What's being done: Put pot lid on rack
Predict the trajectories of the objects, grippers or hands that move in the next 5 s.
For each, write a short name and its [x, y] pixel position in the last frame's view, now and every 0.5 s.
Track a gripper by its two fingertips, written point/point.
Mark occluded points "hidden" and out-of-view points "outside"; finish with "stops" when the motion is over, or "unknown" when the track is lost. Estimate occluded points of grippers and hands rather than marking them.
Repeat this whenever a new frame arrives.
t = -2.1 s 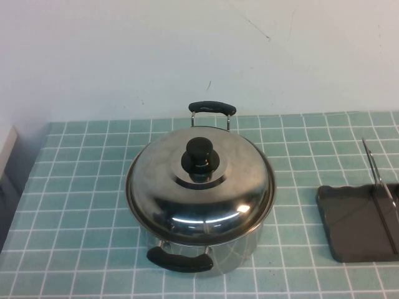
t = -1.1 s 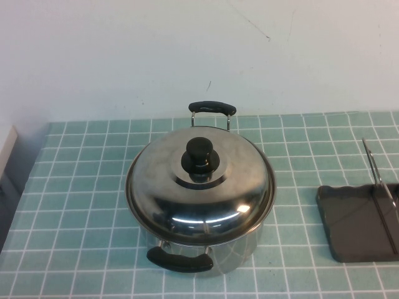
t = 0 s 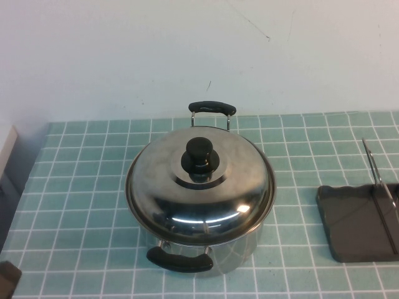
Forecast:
steel pot lid with black knob: [201, 183] [201, 183] [201, 183] [201, 183] [201, 183] [201, 183] [233, 164] [272, 143] [315, 114] [325, 104] [296, 83]
robot's left gripper: [7, 269]/[7, 269] outside [91, 142]/[125, 156] [178, 132]/[205, 143] [199, 142]/[224, 153] [204, 138]/[221, 143] [215, 107]/[228, 108] [233, 78]/[242, 72] [285, 54]/[296, 52] [290, 58]/[302, 57] [251, 30]/[261, 23]
robot's right gripper: outside outside outside outside outside outside outside outside outside [391, 114]/[395, 126] [387, 115]/[391, 124]

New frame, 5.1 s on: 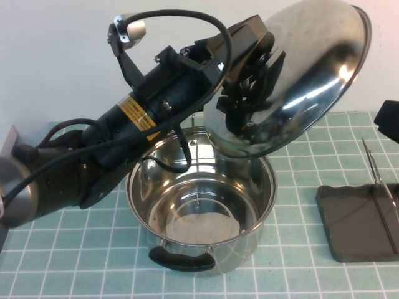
steel pot lid with black knob: [288, 78] [314, 116] [365, 133] [386, 120] [391, 141] [396, 161] [398, 171] [397, 173] stops
robot's left gripper: [247, 29]/[256, 22] [278, 59]/[290, 57] [335, 89]/[351, 94] [270, 84]/[281, 87] [185, 74]/[185, 74] [136, 65]/[136, 65] [135, 70]/[135, 70] [134, 93]/[134, 93] [37, 188]/[37, 188] [43, 263]/[43, 263] [68, 298]/[68, 298]
robot's right gripper: [387, 115]/[391, 124] [387, 115]/[391, 124] [390, 113]/[392, 116] [387, 132]/[393, 129] outside [389, 171]/[397, 168] [398, 168]/outside outside outside outside outside

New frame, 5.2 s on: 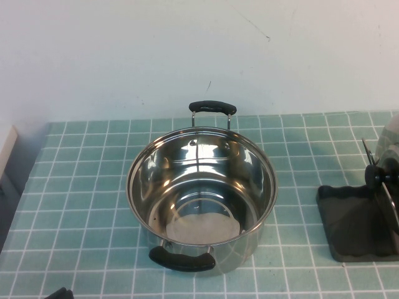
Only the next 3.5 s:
robot's left gripper: [69, 298]/[69, 298] [69, 298]/[69, 298] [69, 298]/[69, 298] [69, 298]/[69, 298] [69, 298]/[69, 298] [31, 277]/[31, 277] outside outside

